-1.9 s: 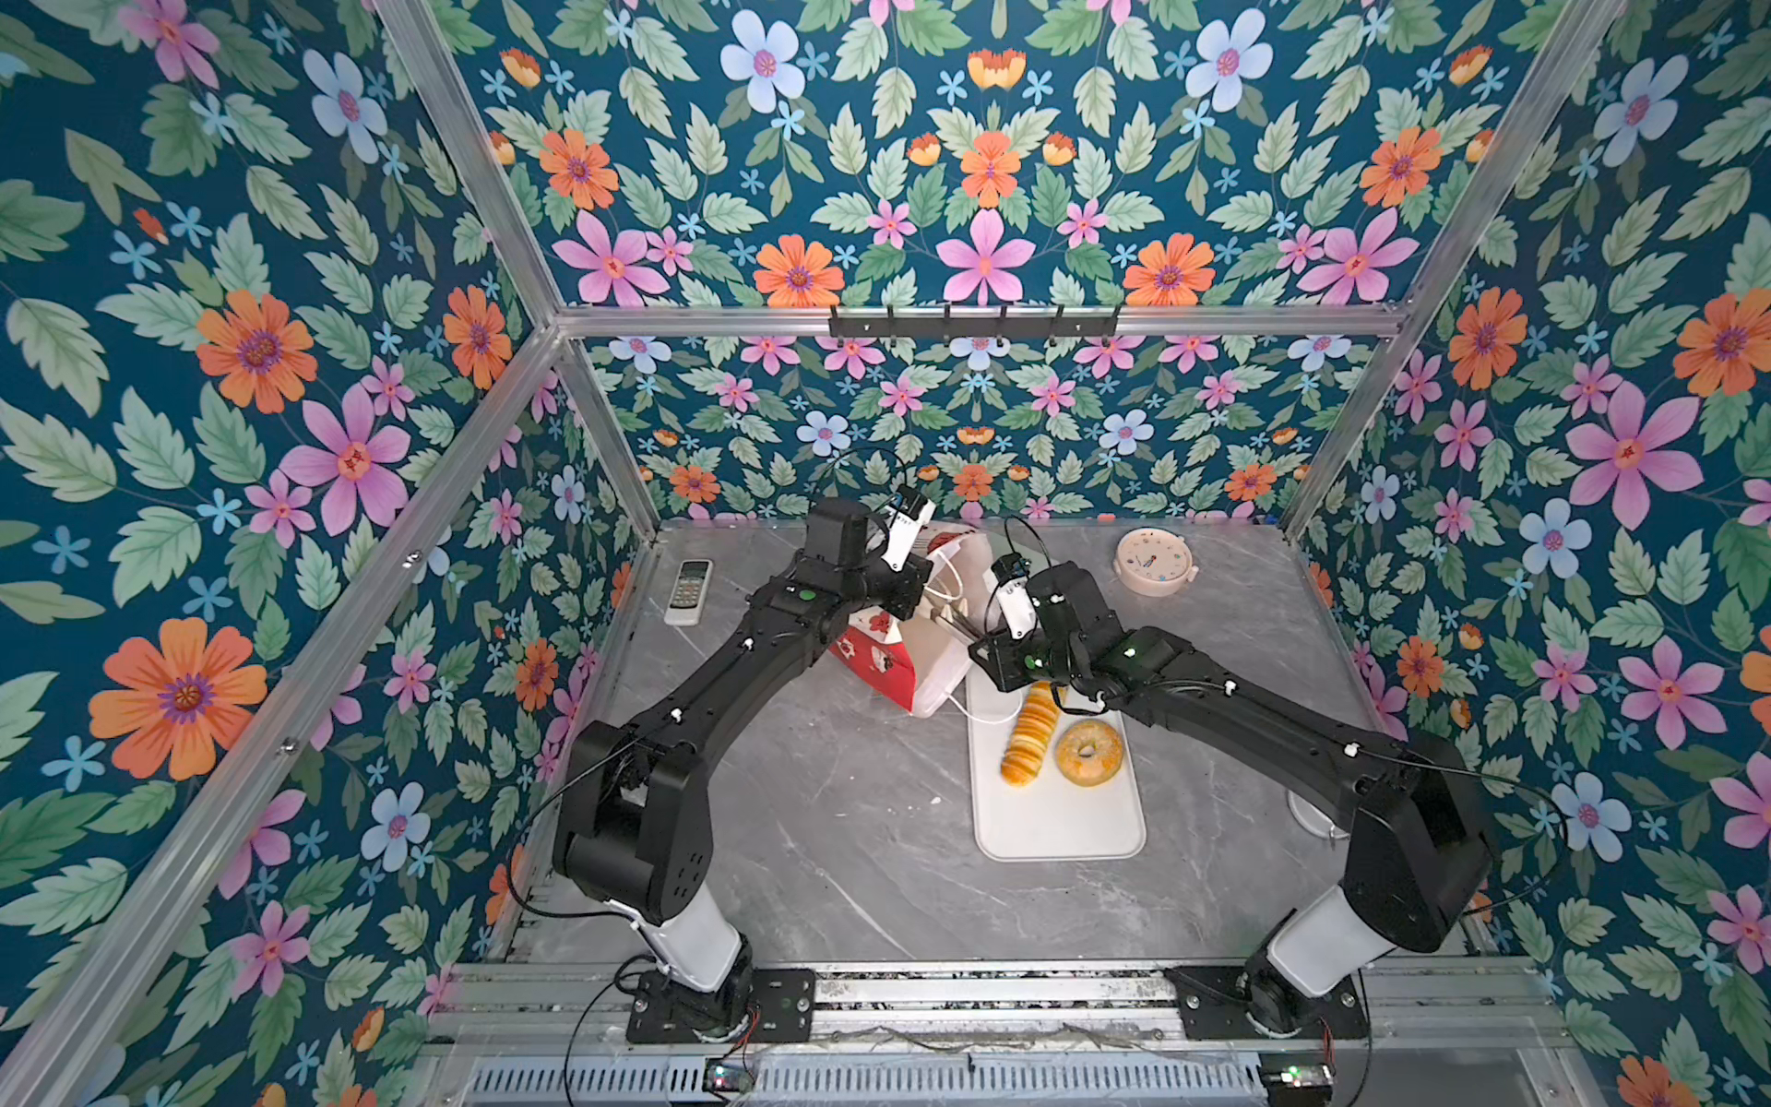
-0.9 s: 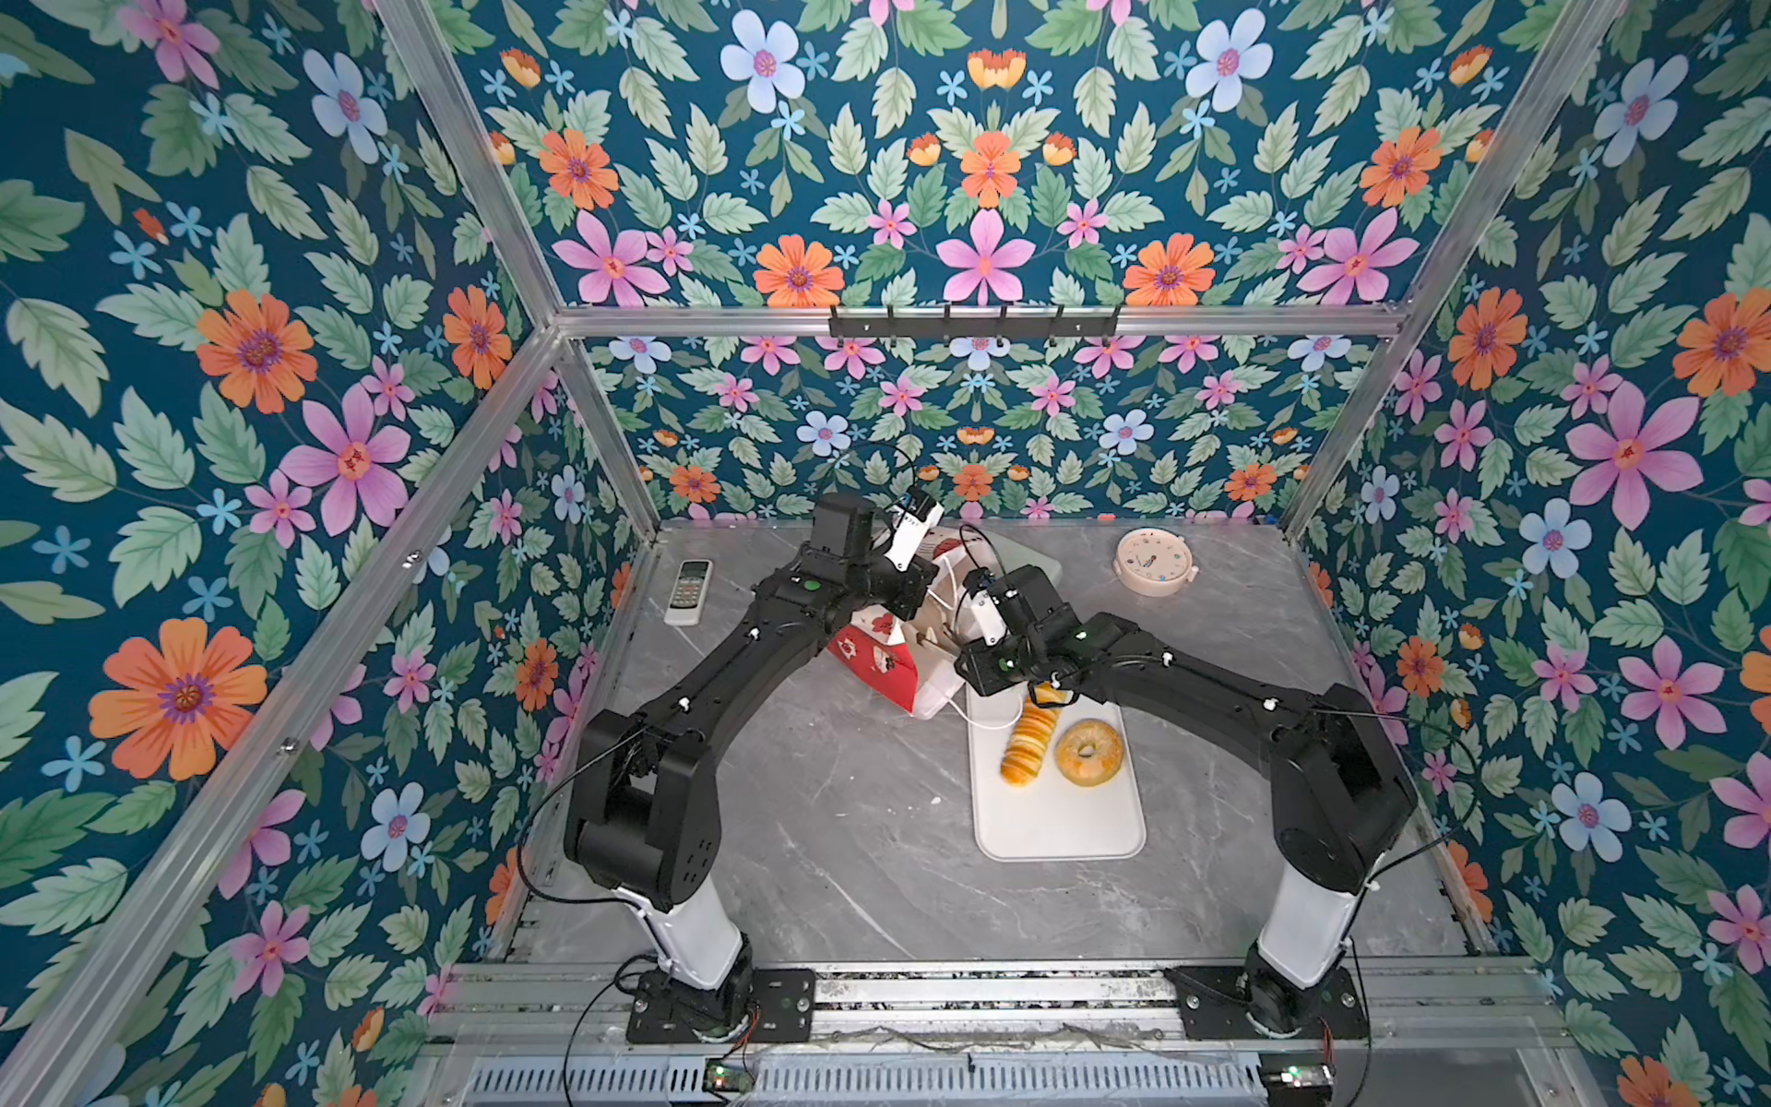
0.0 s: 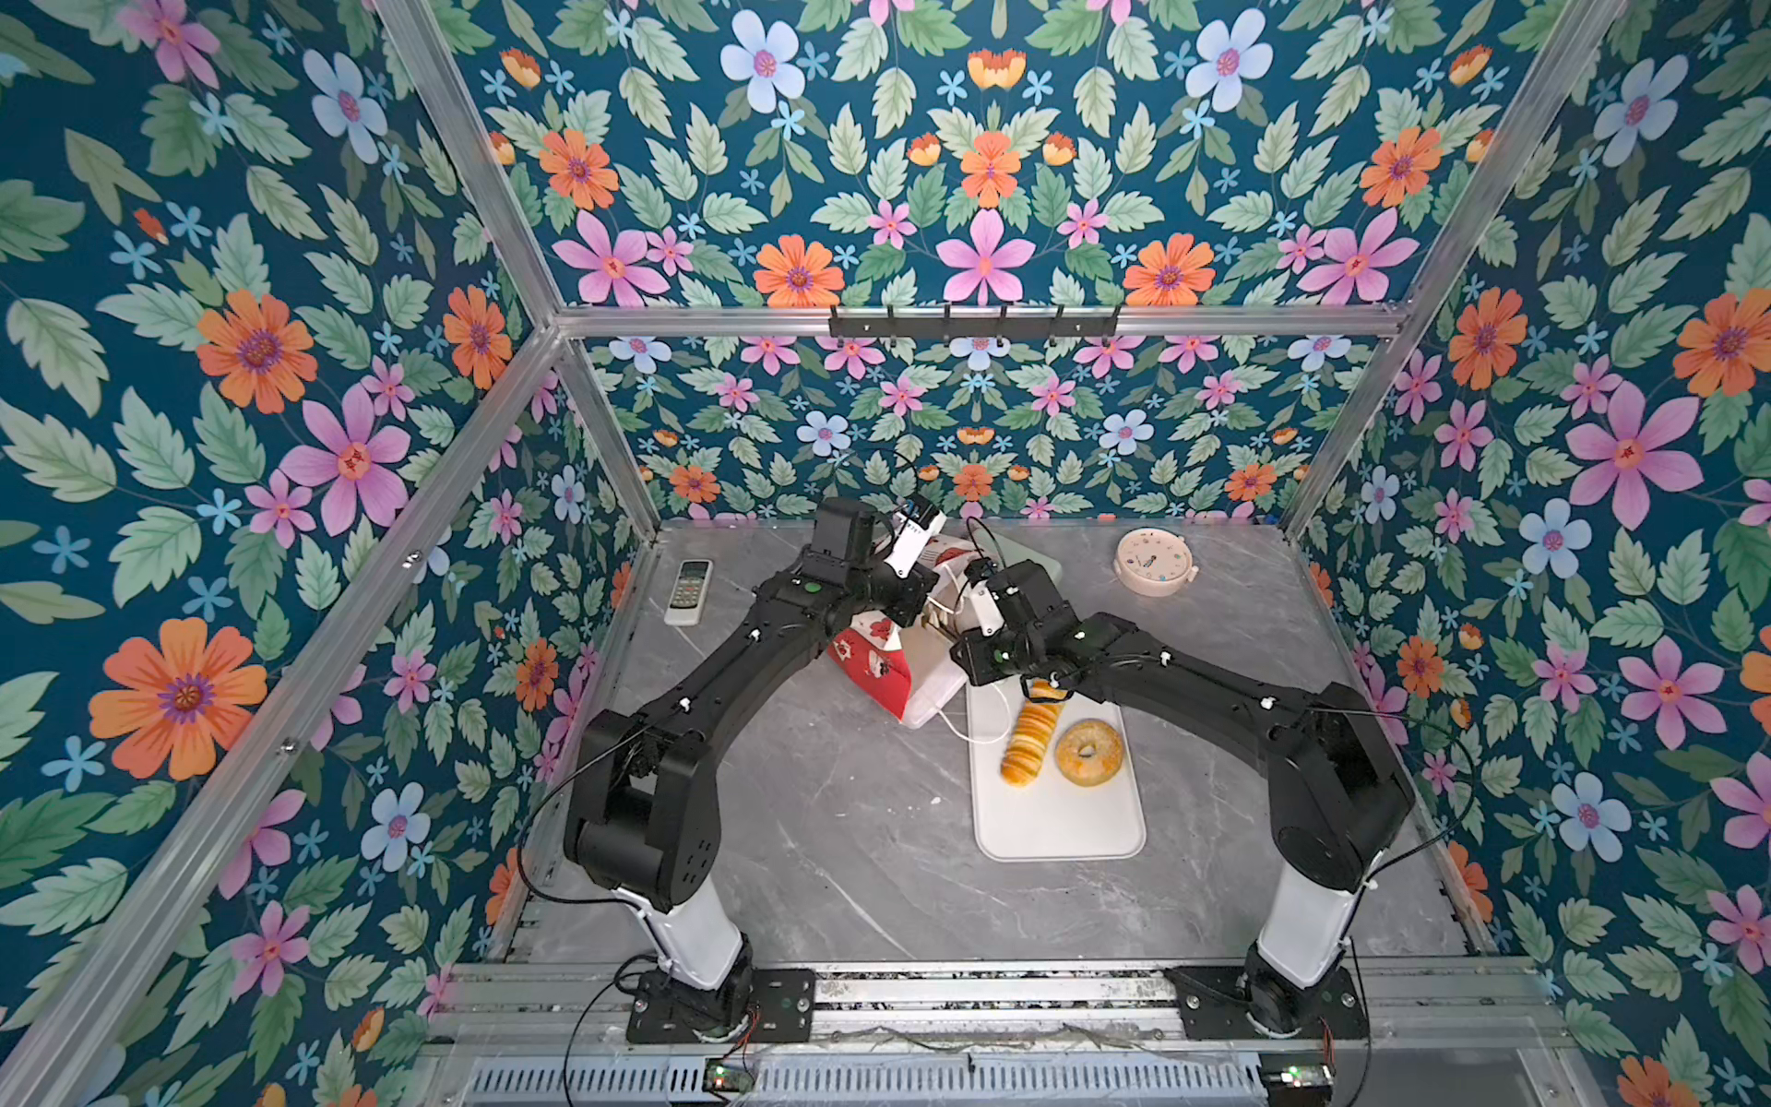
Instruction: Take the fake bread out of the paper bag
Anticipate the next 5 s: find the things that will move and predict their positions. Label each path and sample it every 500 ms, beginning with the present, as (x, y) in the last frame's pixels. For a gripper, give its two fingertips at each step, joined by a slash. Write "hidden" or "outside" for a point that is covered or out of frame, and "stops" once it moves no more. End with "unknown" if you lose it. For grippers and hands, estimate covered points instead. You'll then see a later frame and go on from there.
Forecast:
red and white paper bag: (899, 623) (896, 621) (894, 622) (892, 621) (890, 619) (886, 614) (881, 611) (877, 608) stops
pumpkin-shaped yellow bun: hidden hidden hidden hidden hidden hidden (915, 613) (914, 613) (920, 619) (937, 627) (963, 639)
metal tongs with cream tips: (944, 634) (938, 632) (932, 628) (924, 626) (933, 624) (953, 632) (963, 635) (959, 632) (970, 635) (989, 641) (1016, 651)
robot's right gripper: (954, 652)/(968, 648) (949, 651)/(970, 646) (943, 639)/(963, 636) (936, 639)/(950, 638) (940, 634)/(955, 633) (962, 643)/(977, 642) (997, 668)/(1013, 666) (965, 640)/(980, 639) (982, 652)/(998, 652) (1006, 658)/(1022, 656) (1032, 672)/(1049, 670)

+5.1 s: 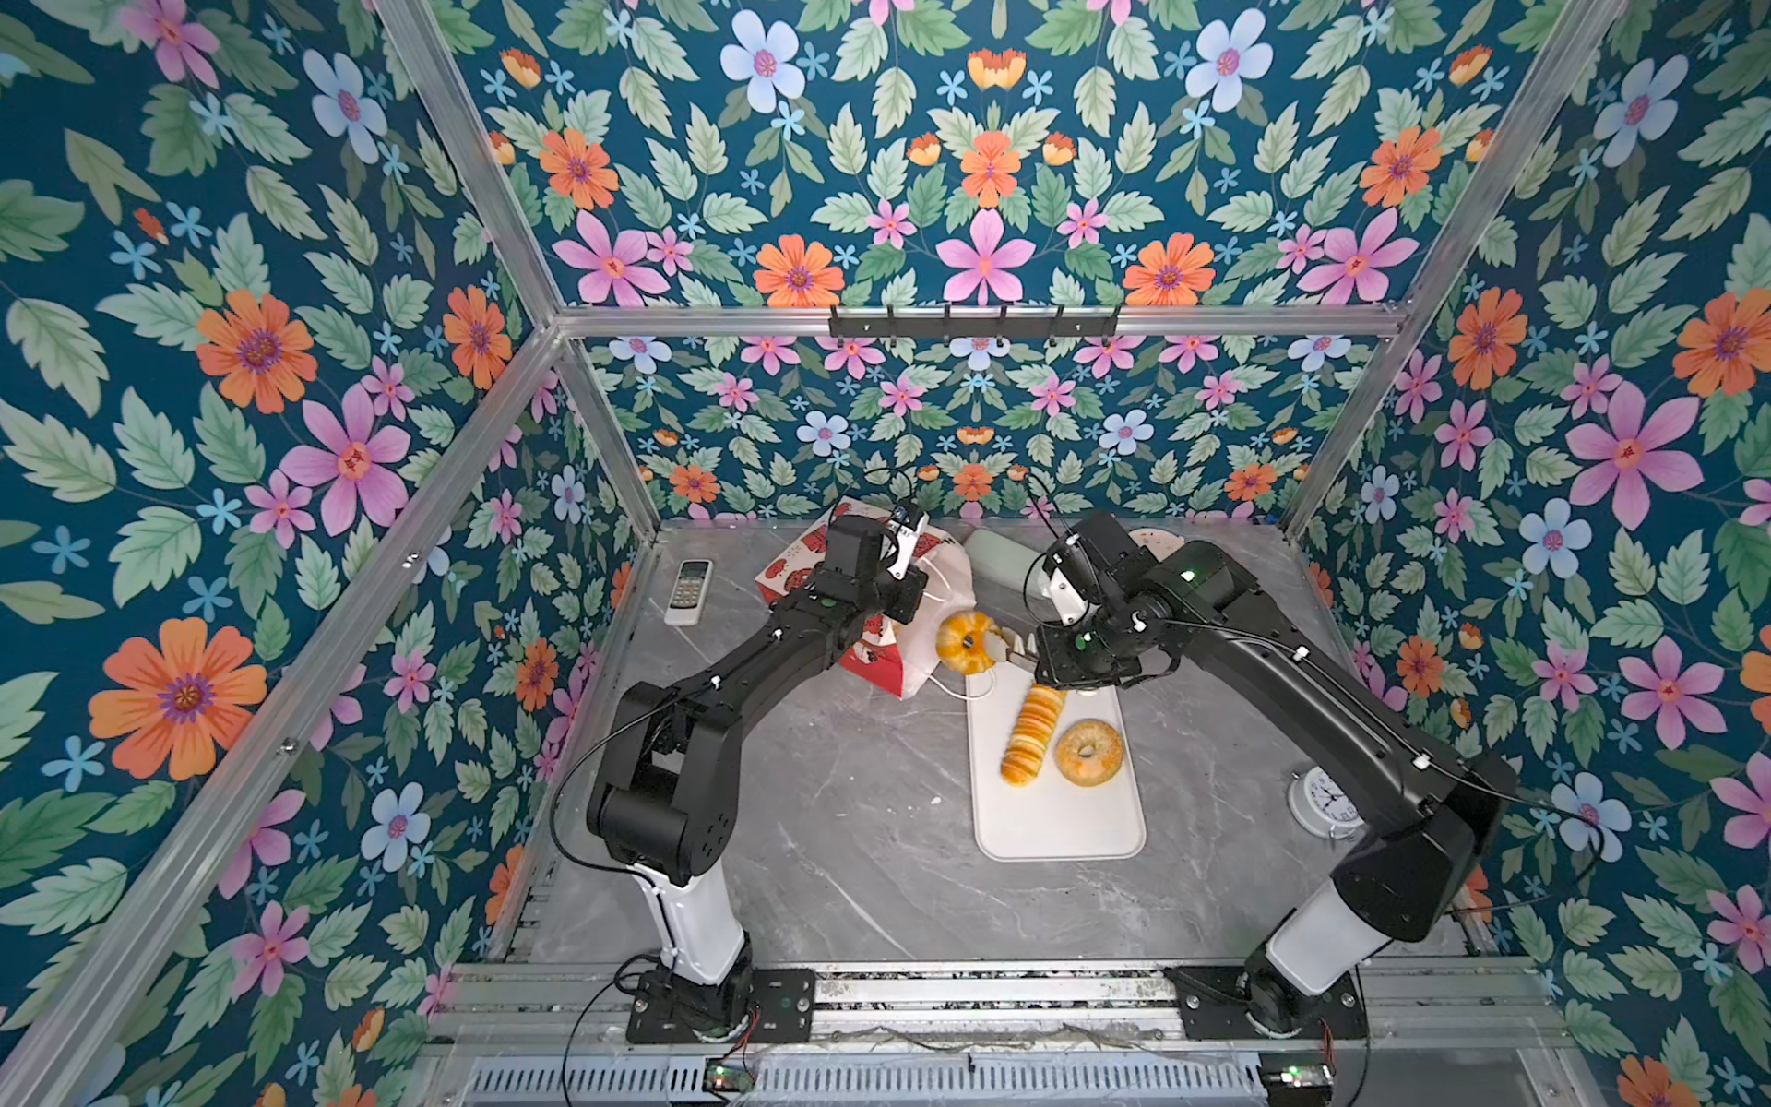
pumpkin-shaped yellow bun: (969, 642) (993, 669) (999, 684) (996, 684) (996, 684) (996, 686) (996, 686) (996, 686) (996, 686) hidden hidden
metal tongs with cream tips: (1021, 653) (1045, 670) (1049, 681) (1049, 680) (1049, 673) (1024, 650) (958, 651) (946, 655) (940, 660) (927, 664) (919, 661)
robot's left gripper: (914, 568)/(914, 568) (901, 560)/(901, 560) (891, 540)/(891, 540) (887, 533)/(887, 533) (884, 532)/(884, 532) (892, 540)/(892, 540) (896, 553)/(896, 553) stops
robot's right gripper: (1041, 677)/(1058, 675) (1066, 707)/(1084, 705) (1063, 713)/(1080, 711) (1060, 713)/(1081, 711) (1063, 702)/(1084, 700) (1045, 671)/(1061, 669) (975, 667)/(989, 665) (966, 679)/(982, 678) (982, 690)/(996, 675) (970, 684)/(978, 663) (968, 672)/(973, 649)

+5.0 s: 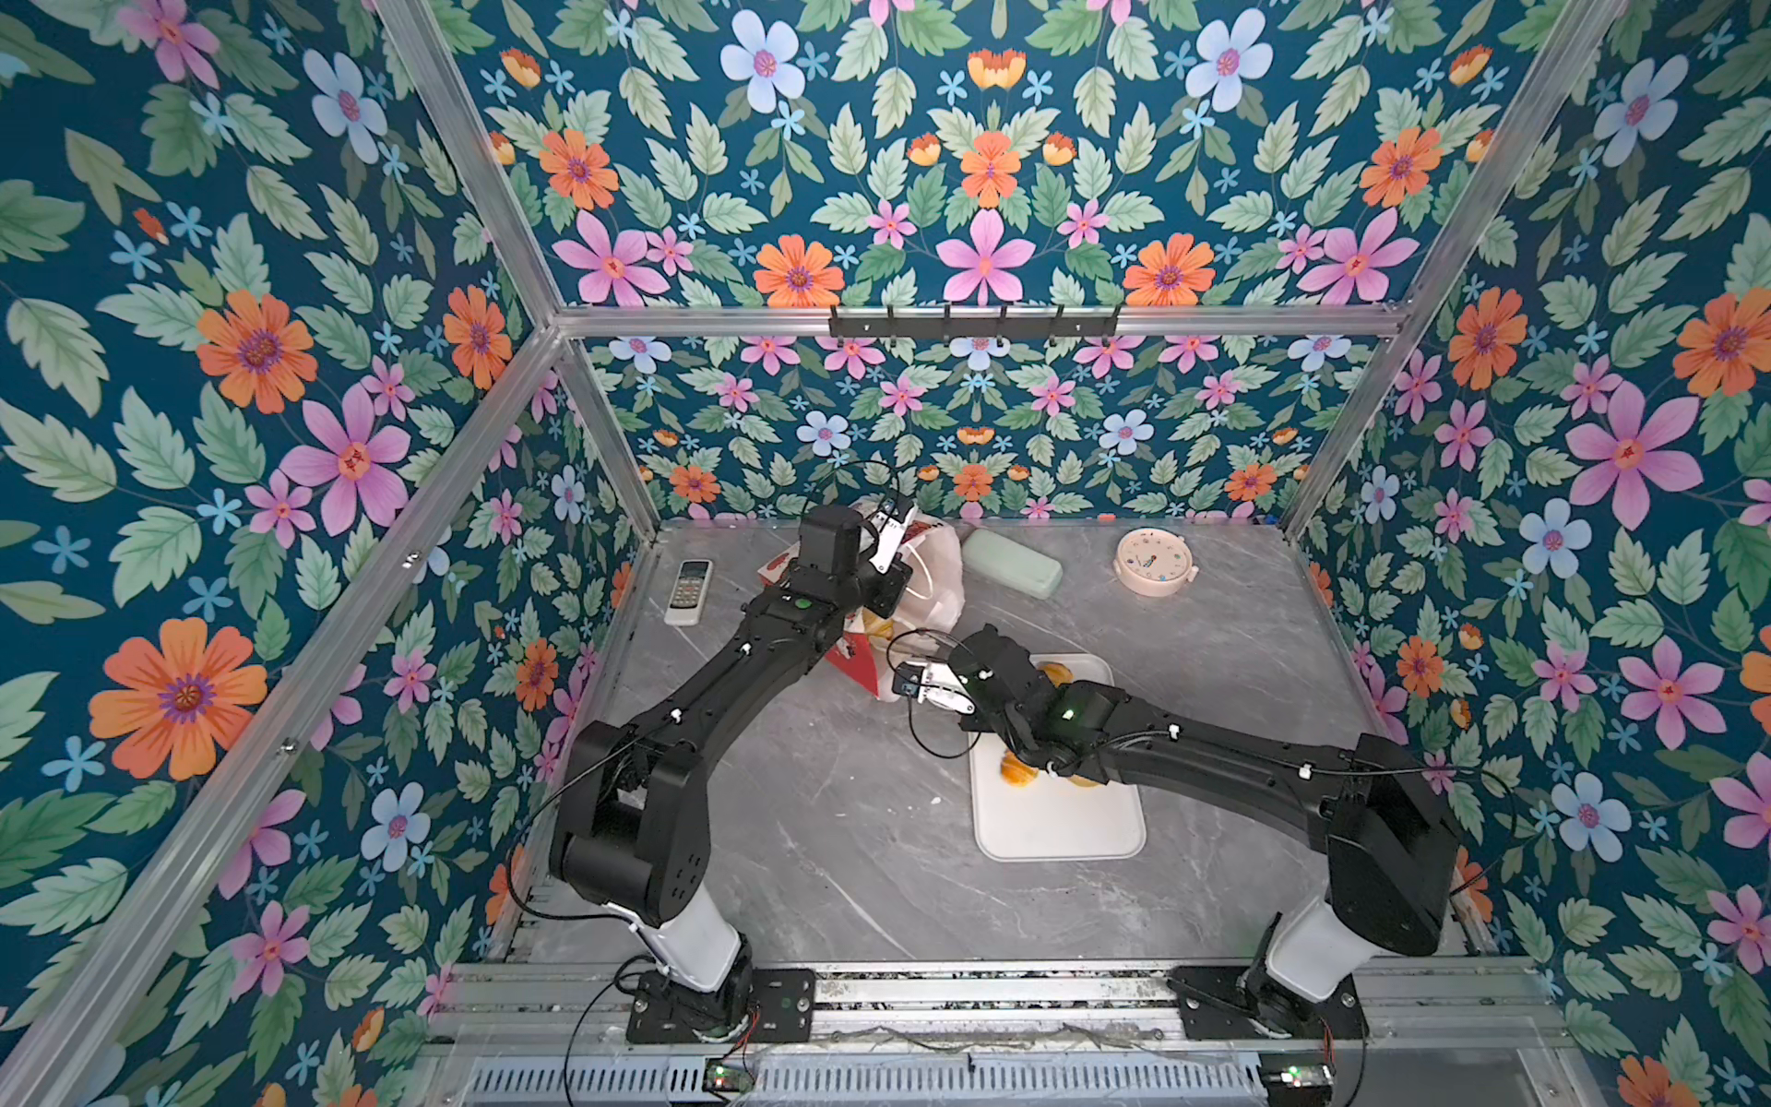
triangular orange pastry: (869, 620) (869, 620) (871, 622) (876, 625) (889, 623) (896, 630) (928, 649) (964, 680) (1002, 720) (1005, 757) (1005, 781)
metal tongs with cream tips: (919, 661) (914, 661) (908, 659) (905, 659) (917, 654) (936, 656) (977, 674) (1018, 704) (1065, 742) (1068, 776) (1075, 792)
robot's right gripper: (968, 672)/(973, 649) (969, 677)/(969, 655) (963, 672)/(961, 650) (962, 665)/(960, 650) (971, 665)/(972, 648) (1004, 679)/(1008, 661) (1038, 705)/(1047, 686) (1080, 745)/(1093, 729) (1110, 780)/(1125, 770) (1110, 818)/(1124, 811) (1113, 827)/(1128, 824)

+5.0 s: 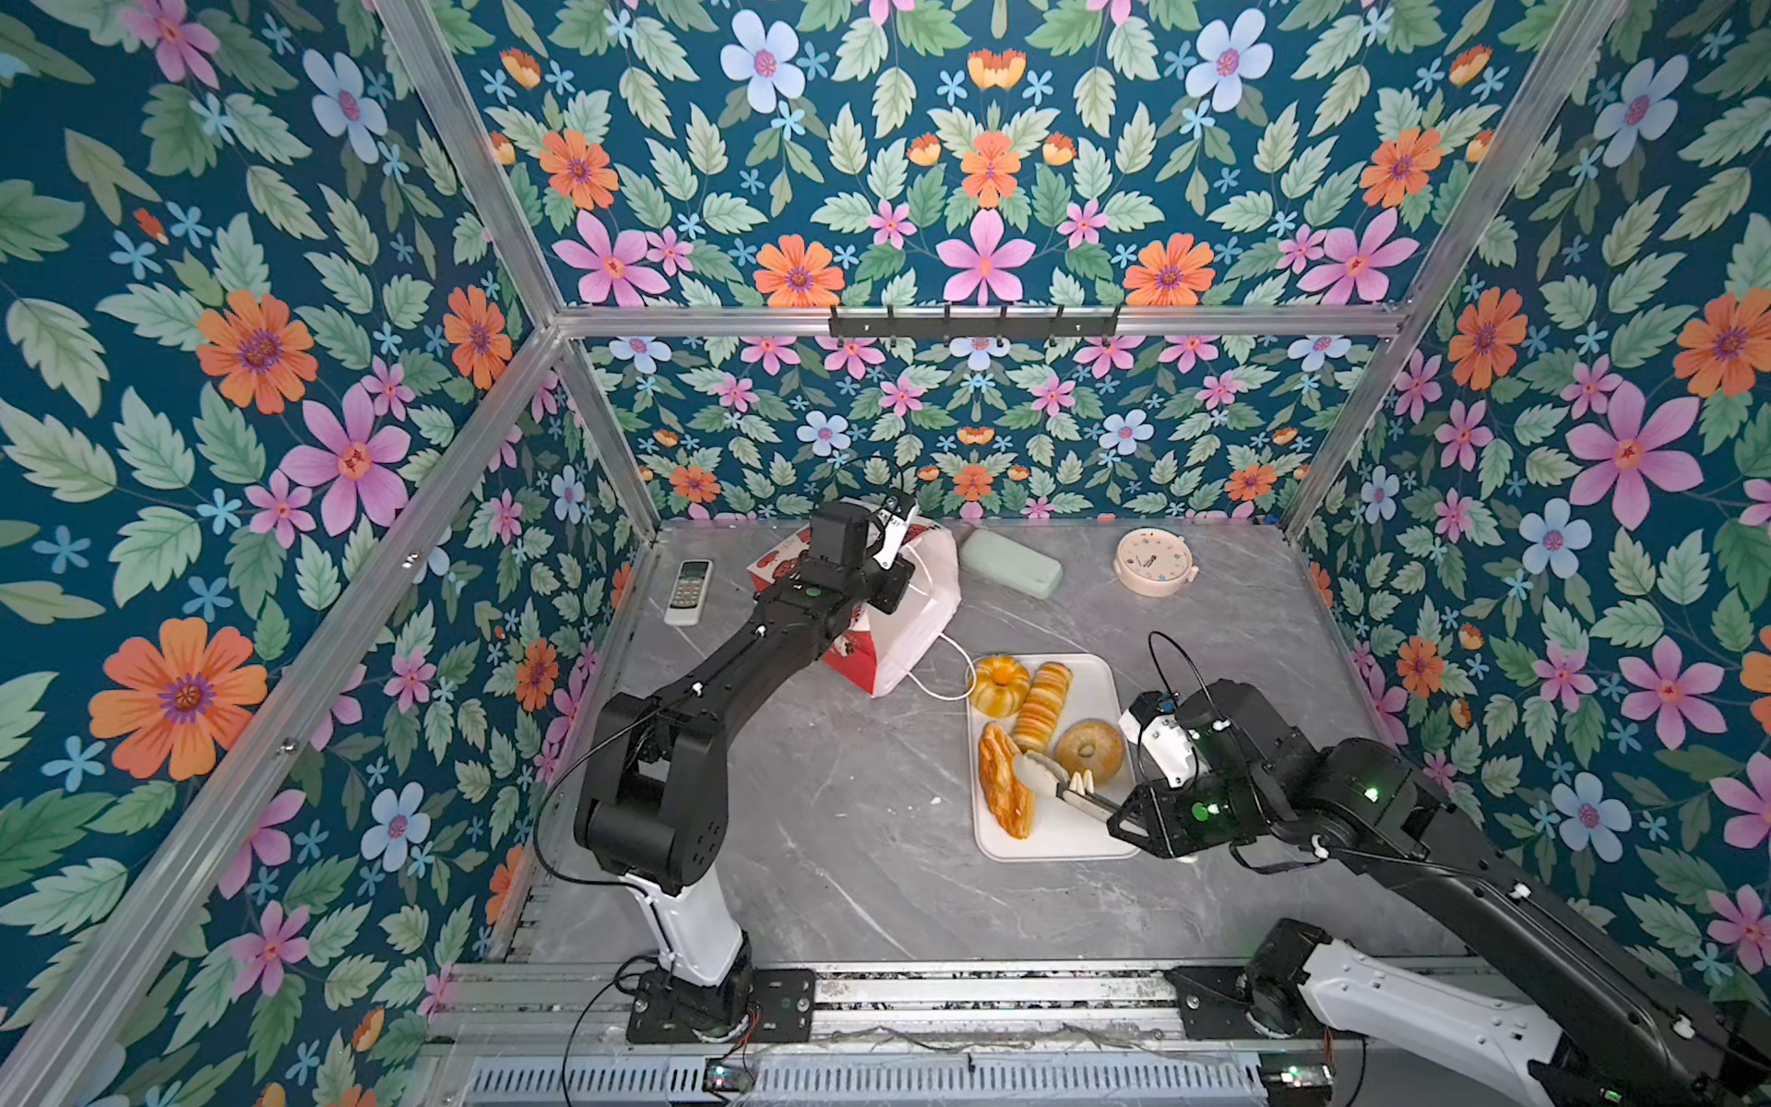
metal tongs with cream tips: (1074, 792) (1096, 792) (1107, 773) (1052, 729) (970, 673) (937, 654) (904, 635) stops
robot's right gripper: (1111, 828)/(1125, 824) (1125, 824)/(1141, 823) (1142, 804)/(1158, 802) (1083, 761)/(1097, 756) (966, 667)/(979, 662) (934, 653)/(946, 649) (906, 653)/(919, 650) stops

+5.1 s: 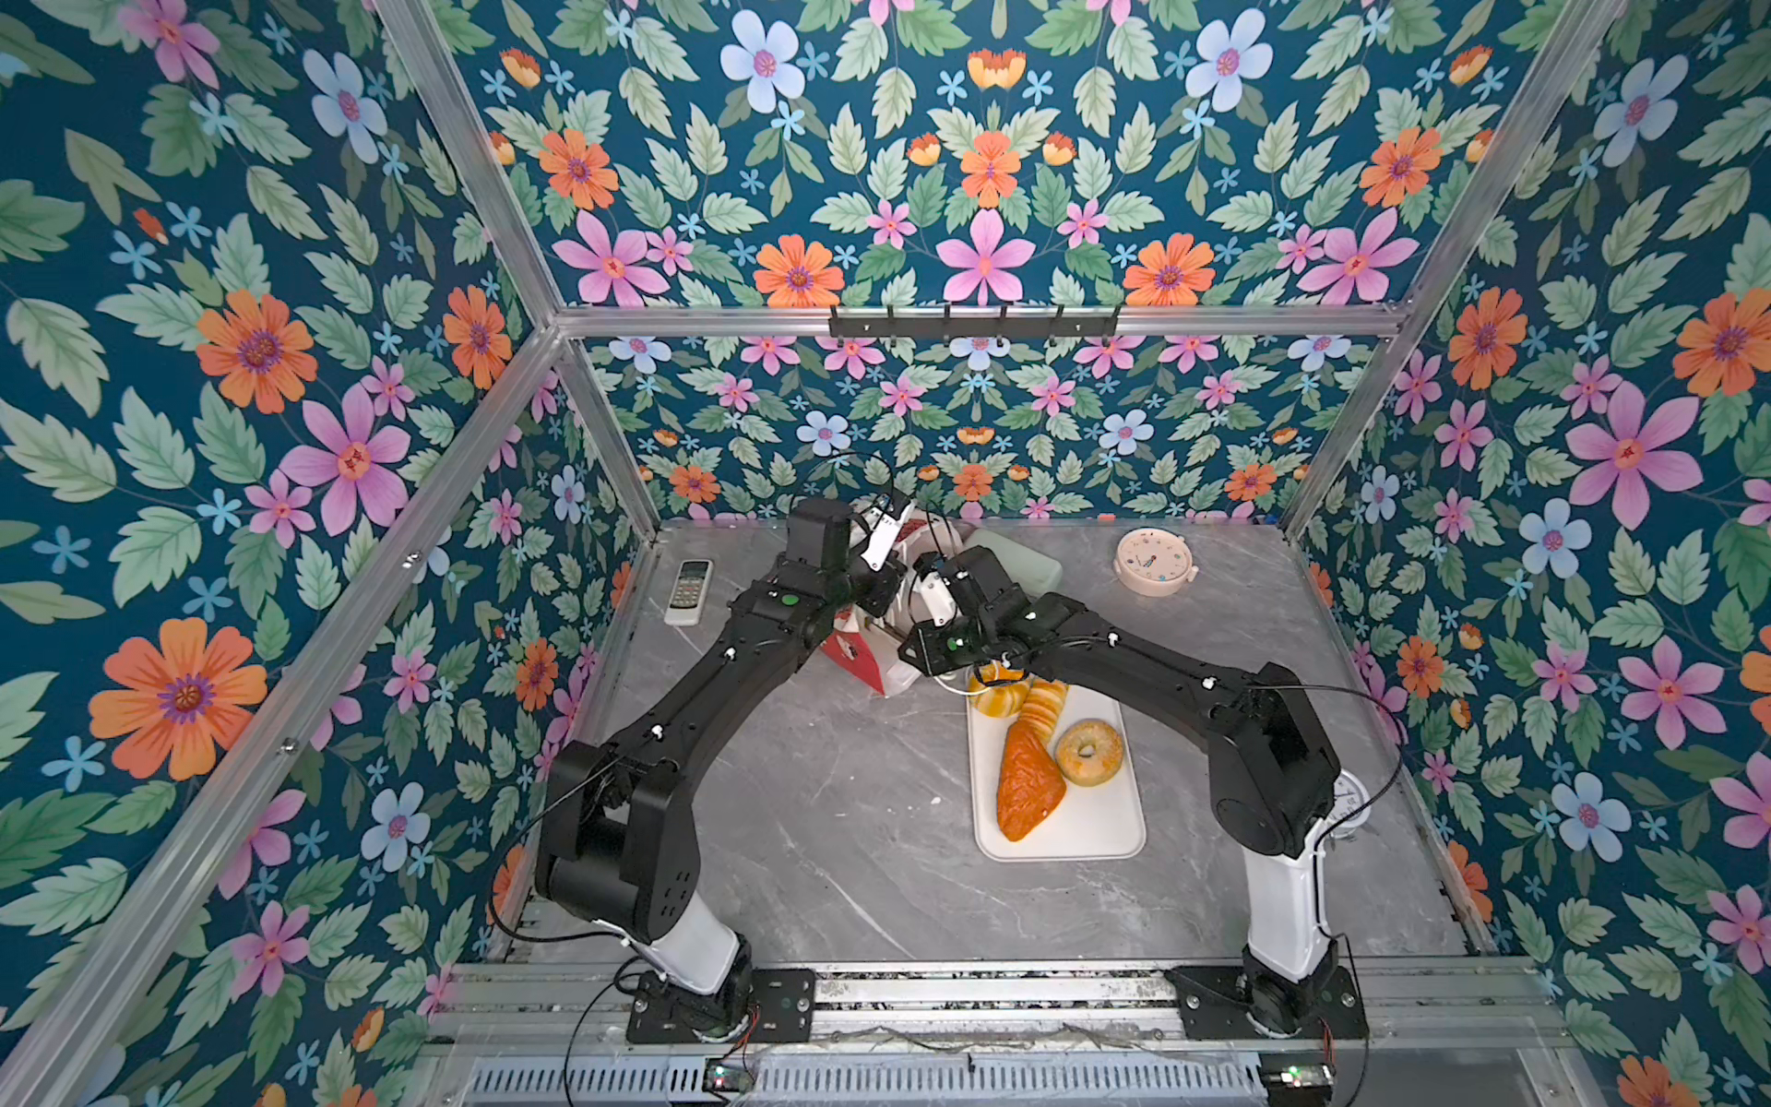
short yellow bread roll: hidden hidden (896, 623) (929, 630) (1006, 643) (1061, 685) (1082, 744) (1103, 802) (1107, 811) (1098, 793) (1091, 789)
metal tongs with cream tips: (894, 634) (916, 645) (949, 664) (984, 677) (1054, 696) (1106, 738) (1126, 791) (1147, 844) (1149, 851) (1142, 834) (1136, 828)
robot's right gripper: (903, 651)/(915, 647) (931, 660)/(943, 656) (975, 689)/(988, 685) (1021, 712)/(1034, 707) (1085, 716)/(1098, 714) (1148, 747)/(1160, 754) (1163, 794)/(1174, 802) (1172, 887)/(1183, 899) (1175, 888)/(1186, 901) (1165, 873)/(1174, 885) (1160, 867)/(1170, 879)

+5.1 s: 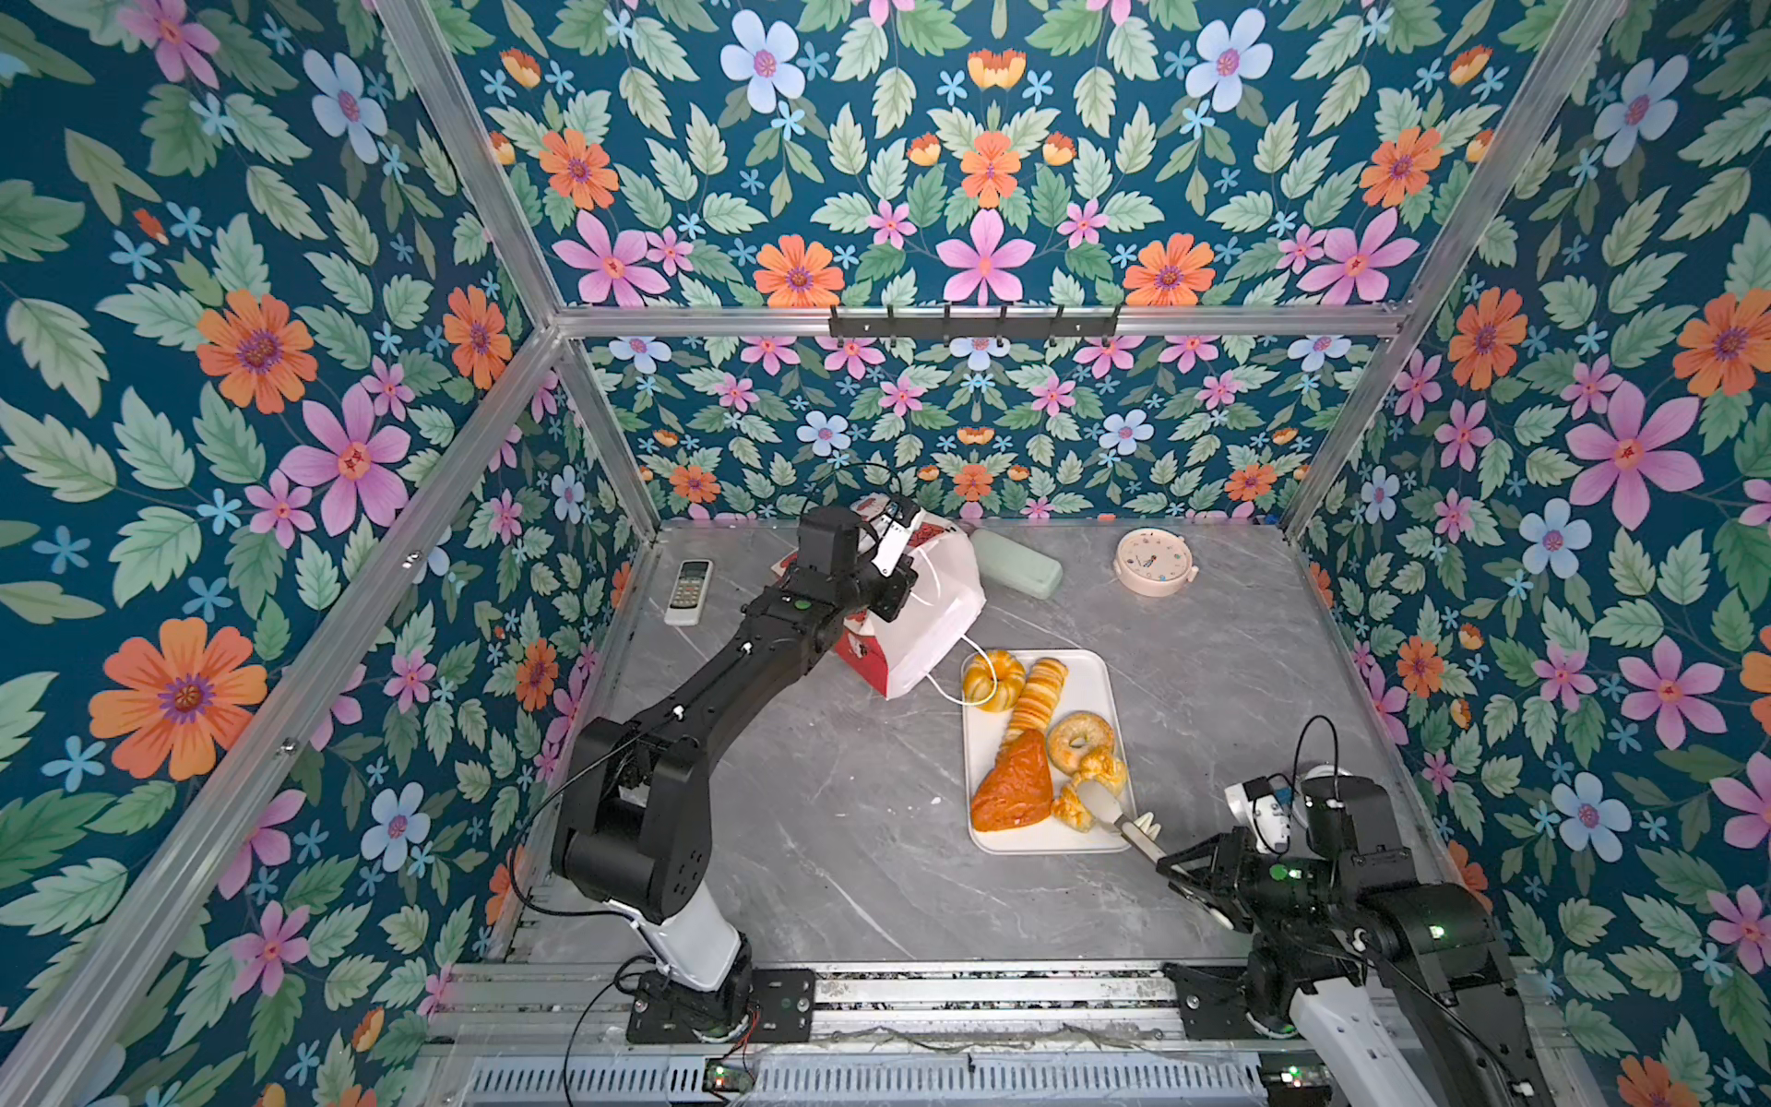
red and white paper bag: (891, 601) (891, 601) (891, 601) (892, 601) (893, 601) (889, 601) (892, 600) (901, 594) (912, 587) (920, 576) (927, 567)
metal tongs with cream tips: (1135, 827) (1136, 829) (1137, 830) (1157, 834) (1188, 828) (1232, 769) (1222, 719) (1214, 762) (1207, 778) stops
robot's left gripper: (909, 558)/(909, 558) (910, 559)/(910, 559) (910, 559)/(910, 559) (911, 556)/(911, 556) (910, 557)/(910, 557) (909, 556)/(909, 556) (909, 556)/(909, 556) (909, 553)/(909, 553) (906, 527)/(906, 527) (896, 472)/(897, 472) (890, 521)/(891, 520)
robot's right gripper: (1157, 868)/(1166, 880) (1164, 878)/(1179, 892) (1173, 882)/(1196, 900) (1192, 883)/(1216, 899) (1233, 878)/(1260, 892) (1244, 802)/(1270, 812) (1221, 738)/(1249, 747) (1201, 762)/(1231, 772) stops

